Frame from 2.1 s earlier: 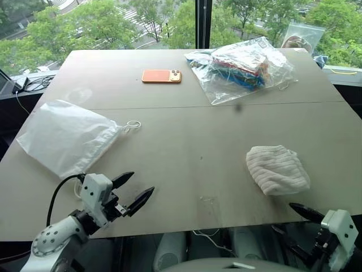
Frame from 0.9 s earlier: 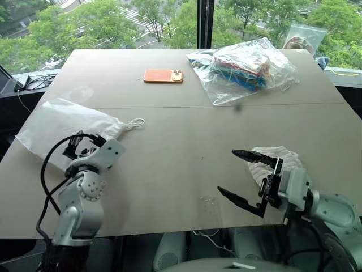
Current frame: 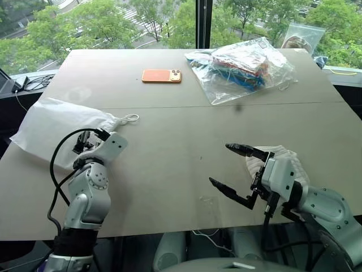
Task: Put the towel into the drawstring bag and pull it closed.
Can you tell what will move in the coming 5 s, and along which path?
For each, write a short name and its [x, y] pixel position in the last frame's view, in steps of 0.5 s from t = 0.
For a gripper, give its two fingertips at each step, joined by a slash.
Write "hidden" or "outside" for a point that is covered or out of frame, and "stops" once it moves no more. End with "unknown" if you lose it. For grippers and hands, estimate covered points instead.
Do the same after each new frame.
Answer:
white drawstring bag: [61, 133] [94, 124] [127, 114] [139, 107] [139, 98] [140, 99] [141, 96] [141, 91] [145, 91] [159, 97] [171, 102]
left gripper: [87, 131]/[98, 143] [116, 126]/[118, 129] [133, 121]/[135, 125] [132, 118]/[136, 128] [132, 106]/[134, 110] [129, 108]/[137, 126] [126, 102]/[134, 117] [134, 97]/[137, 103] [147, 100]/[149, 102] [163, 106]/[165, 108] [176, 112]/[178, 113]
right gripper: [225, 145]/[209, 178] [236, 146]/[219, 178] [242, 147]/[224, 178] [244, 149]/[226, 178] [245, 151]/[227, 180] [246, 152]/[227, 181] [245, 152]/[227, 180] [249, 152]/[230, 180] [263, 153]/[245, 173] [269, 162]/[261, 172] [274, 168]/[274, 171]

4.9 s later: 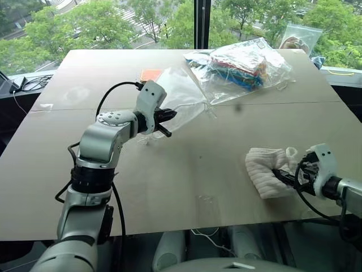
white drawstring bag: [171, 102] [173, 99] [175, 94] [176, 95] [171, 95] [167, 95] [165, 94] [166, 104] [164, 97] [168, 85] [170, 95]
white ribbed towel: [273, 172] [255, 155] [232, 134] [213, 120] [202, 122] [190, 124] [188, 121] [189, 123] [185, 118] [182, 110] [183, 114]
left gripper: [175, 111]/[177, 113] [185, 113]/[187, 115] [196, 115]/[198, 117] [205, 116]/[206, 118] [209, 114]/[210, 116] [213, 113]/[214, 115] [208, 116]/[209, 117] [197, 111]/[199, 113] [194, 110]/[196, 112] [194, 108]/[195, 110] [182, 110]/[183, 112]
right gripper: [273, 169]/[273, 172] [255, 152]/[255, 154] [231, 131]/[232, 134] [214, 116]/[214, 118] [202, 117]/[202, 120] [189, 119]/[189, 122] [196, 121]/[191, 126] [211, 126]/[198, 137] [205, 126]/[194, 135] [187, 118]/[184, 120] [187, 116]/[184, 119]

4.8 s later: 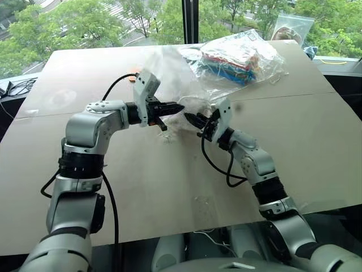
white drawstring bag: [174, 91] [164, 102] [158, 113] stops
white ribbed towel: [184, 110] [181, 119] [177, 129] [177, 129] [177, 130] stops
left gripper: [183, 106]/[184, 108] [179, 116]/[181, 118] [173, 132]/[174, 134] [173, 133]/[174, 134] [173, 134]/[174, 135] [173, 133]/[174, 135] [173, 133]/[174, 134] [172, 134]/[173, 136] [172, 135]/[173, 137] stops
right gripper: [186, 112]/[184, 114] [188, 123]/[183, 127] [199, 134]/[188, 151] [208, 119]/[196, 133] [213, 105]/[200, 119] [210, 105]/[196, 118] [208, 109]/[196, 122] [212, 113]/[201, 123] [216, 116]/[207, 123] [215, 118]/[209, 121] [206, 118]/[204, 120]

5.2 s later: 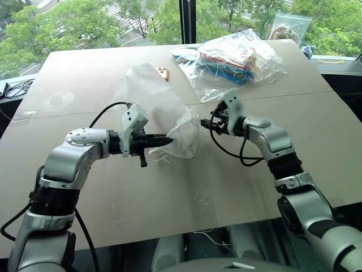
white drawstring bag: [157, 112] [156, 112] [155, 112] [159, 113] [163, 114] [163, 114] [166, 101] [174, 68] [181, 35] [191, 32] [195, 46]
white ribbed towel: [176, 133] [176, 133] [175, 133] [179, 132] [182, 131] [182, 131] [182, 114] [180, 73] [179, 32] [188, 32] [192, 47]
left gripper: [173, 139]/[174, 141] [173, 139]/[174, 141] [173, 141]/[174, 142] [163, 146]/[168, 150] [148, 153]/[160, 161] [150, 151]/[163, 155] [153, 148]/[163, 150] outside outside outside outside
right gripper: [202, 120]/[200, 122] [199, 121]/[197, 124] [202, 110]/[200, 112] [208, 104]/[206, 106] [212, 101]/[211, 103] [214, 103]/[212, 105] [214, 104]/[212, 106] outside outside outside outside

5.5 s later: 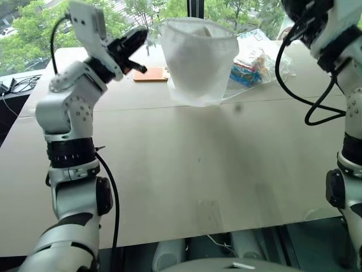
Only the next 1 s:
white drawstring bag: [198, 61] [213, 67] [223, 71]
white ribbed towel: [196, 61] [211, 68] [222, 74]
left gripper: [145, 27]/[148, 30] [129, 39]/[131, 41] [121, 47]/[123, 49]

